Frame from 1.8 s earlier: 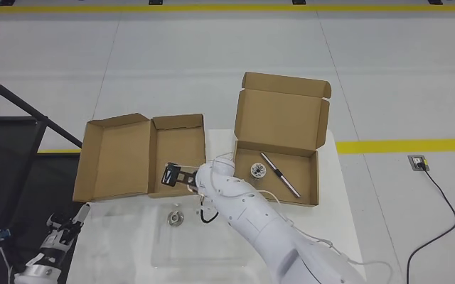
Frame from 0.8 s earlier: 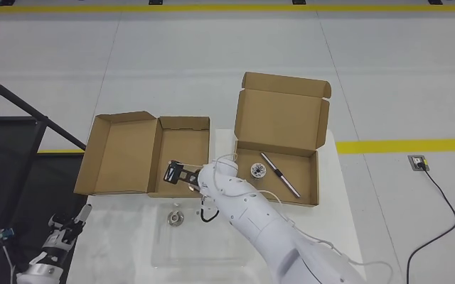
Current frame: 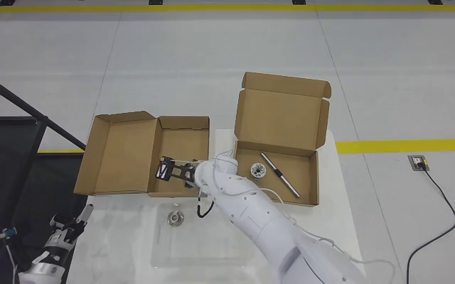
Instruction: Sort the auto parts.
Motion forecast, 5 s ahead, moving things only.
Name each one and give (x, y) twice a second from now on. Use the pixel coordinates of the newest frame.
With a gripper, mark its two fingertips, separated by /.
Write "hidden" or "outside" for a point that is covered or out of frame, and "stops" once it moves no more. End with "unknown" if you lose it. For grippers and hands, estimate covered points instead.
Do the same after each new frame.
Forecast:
left gripper: (92, 205)/(89, 211) (92, 204)/(89, 210) (93, 204)/(90, 210) (94, 204)/(91, 210) (97, 203)/(94, 209) (97, 203)/(94, 209) (99, 205)/(96, 210) (102, 206)/(98, 212) (104, 208)/(100, 214) (104, 212)/(101, 218) (103, 212)/(99, 218)
right gripper: (194, 170)/(192, 187) (176, 172)/(174, 193) (173, 184)/(178, 206) (173, 202)/(181, 222) (168, 202)/(176, 224) (166, 200)/(174, 224) (168, 201)/(174, 225) (170, 202)/(174, 226) (172, 203)/(175, 226) stops

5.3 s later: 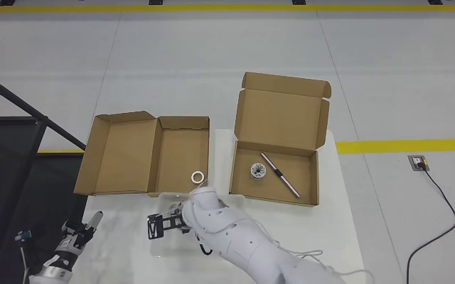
left gripper: (101, 212)/(98, 217) (104, 211)/(101, 216) (107, 210)/(104, 216) (108, 209)/(105, 215) (109, 208)/(106, 215) (120, 213)/(116, 219) (144, 226)/(139, 230) (151, 231)/(147, 235) (164, 246)/(159, 251) (151, 236)/(146, 240) (135, 222)/(131, 227)
right gripper: (174, 205)/(178, 227) (171, 218)/(179, 239) (167, 223)/(177, 244) (164, 221)/(175, 241) (162, 219)/(174, 239) (162, 215)/(174, 234) (166, 209)/(176, 226) (168, 207)/(176, 222) (169, 205)/(176, 222) (170, 209)/(178, 226) (164, 210)/(176, 226)

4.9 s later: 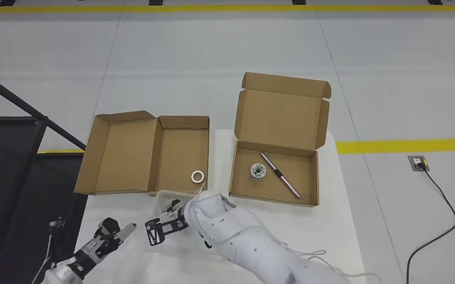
left gripper: (135, 224)/(131, 229) (136, 214)/(132, 219) (152, 209)/(147, 214) (151, 195)/(148, 201) (97, 185)/(94, 192) (90, 187)/(87, 194) stops
right gripper: (164, 212)/(176, 228) (167, 202)/(176, 220) (166, 198)/(176, 216) (176, 193)/(183, 212) (189, 185)/(191, 204) (194, 184)/(194, 200) (189, 188)/(192, 205) (182, 198)/(186, 215) (175, 198)/(182, 217) (169, 199)/(177, 219) (164, 201)/(175, 225)

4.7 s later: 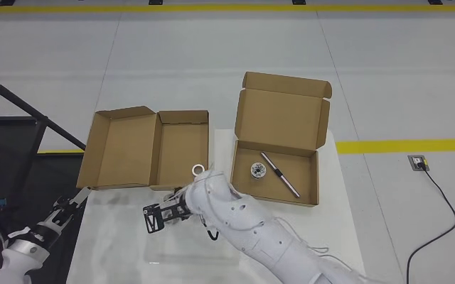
left gripper: (90, 187)/(87, 194) (90, 188)/(87, 195) (90, 189)/(87, 195) (90, 190)/(87, 196) (93, 190)/(90, 197) (96, 191)/(93, 198) (97, 192)/(94, 198) (99, 194)/(96, 200) (105, 199)/(102, 205) (123, 212)/(119, 217) (129, 214)/(125, 219)
right gripper: (166, 199)/(175, 220) (163, 203)/(174, 229) (159, 207)/(174, 237) (157, 211)/(173, 243) (163, 209)/(171, 237) (165, 203)/(166, 232) (164, 202)/(164, 233) (165, 201)/(163, 236) (168, 201)/(162, 234) (170, 200)/(164, 232) (171, 201)/(166, 225)

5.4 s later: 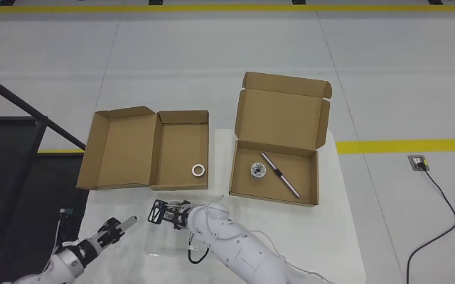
left gripper: (136, 217)/(132, 222) (149, 231)/(144, 235) (145, 227)/(141, 232) (116, 210)/(112, 216) (119, 209)/(115, 215) (121, 209)/(118, 215) (124, 211)/(120, 217) (127, 213)/(123, 218) (142, 213)/(138, 218) (158, 208)/(154, 213) (159, 201)/(155, 207)
right gripper: (171, 202)/(167, 220) (171, 202)/(167, 217) (170, 202)/(166, 217) (168, 202)/(165, 219) (166, 200)/(162, 222) (165, 199)/(160, 226) (167, 202)/(157, 233) (169, 205)/(155, 240) (177, 203)/(160, 244) (202, 209)/(181, 249) (213, 208)/(190, 248)

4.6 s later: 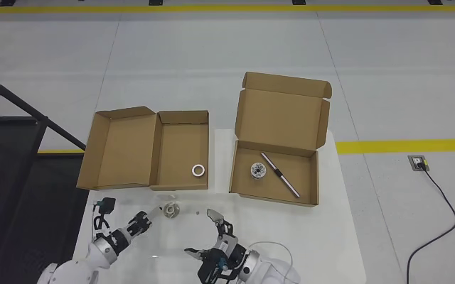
clear plastic tray: (195, 224) (198, 224) (198, 224) (205, 226) (213, 228) stops
round metal flange: (171, 209) (174, 210) (175, 210) (181, 211) (189, 214) stops
left gripper: (161, 207)/(157, 212) (158, 200)/(154, 205) (169, 187)/(165, 193) (180, 188)/(175, 195) (189, 192)/(183, 198) (166, 193)/(161, 199) (110, 193)/(106, 200) (88, 198)/(86, 204) (94, 198)/(92, 205) stops
right gripper: (208, 210)/(185, 250) (215, 208)/(191, 248) (218, 211)/(194, 250) (220, 211)/(197, 250) (220, 212)/(198, 251) (211, 210)/(194, 247) (195, 203)/(186, 236) (189, 200)/(184, 234) (188, 200)/(183, 231) (187, 203)/(184, 226) (187, 205)/(185, 222)

